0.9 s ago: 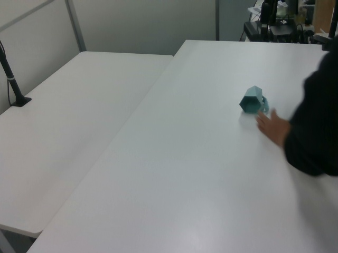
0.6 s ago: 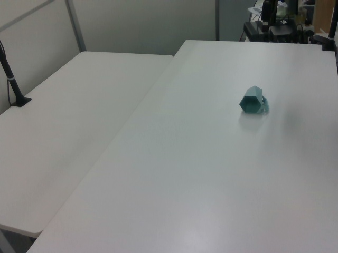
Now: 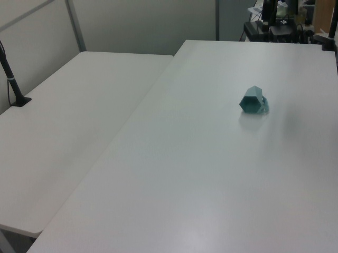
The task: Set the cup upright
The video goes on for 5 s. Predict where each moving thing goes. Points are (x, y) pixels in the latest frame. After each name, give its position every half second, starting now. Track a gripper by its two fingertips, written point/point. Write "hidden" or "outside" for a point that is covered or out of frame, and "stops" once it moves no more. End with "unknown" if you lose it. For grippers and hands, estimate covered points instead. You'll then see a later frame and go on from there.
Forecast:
teal hexagonal mug: (253, 100) (253, 100) (253, 100) hidden (253, 100) (253, 100) (253, 100) (253, 100) (251, 97) (242, 80) (244, 87)
gripper: (269, 22)/(265, 31) (257, 35)/(251, 53) (248, 69)/(244, 94) (248, 81)/(245, 106) (254, 81)/(250, 104) (253, 82)/(250, 104) (254, 82)/(251, 100) (253, 90)/(253, 94) (251, 88)/(251, 91) (245, 72)/(244, 74) (248, 83)/(247, 84)

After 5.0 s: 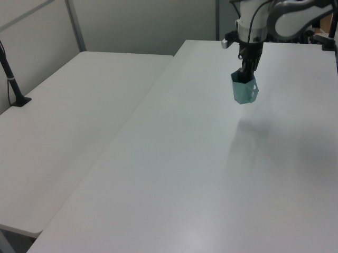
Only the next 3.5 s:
teal hexagonal mug: (245, 87) (247, 96) (249, 100) (248, 103) stops
gripper: (248, 82)/(247, 84) (250, 92)/(249, 93) (253, 97)/(252, 98) (254, 100)/(252, 101) (258, 94)/(248, 98) (250, 59)/(236, 63) (263, 28)/(255, 35) (272, 24)/(267, 33)

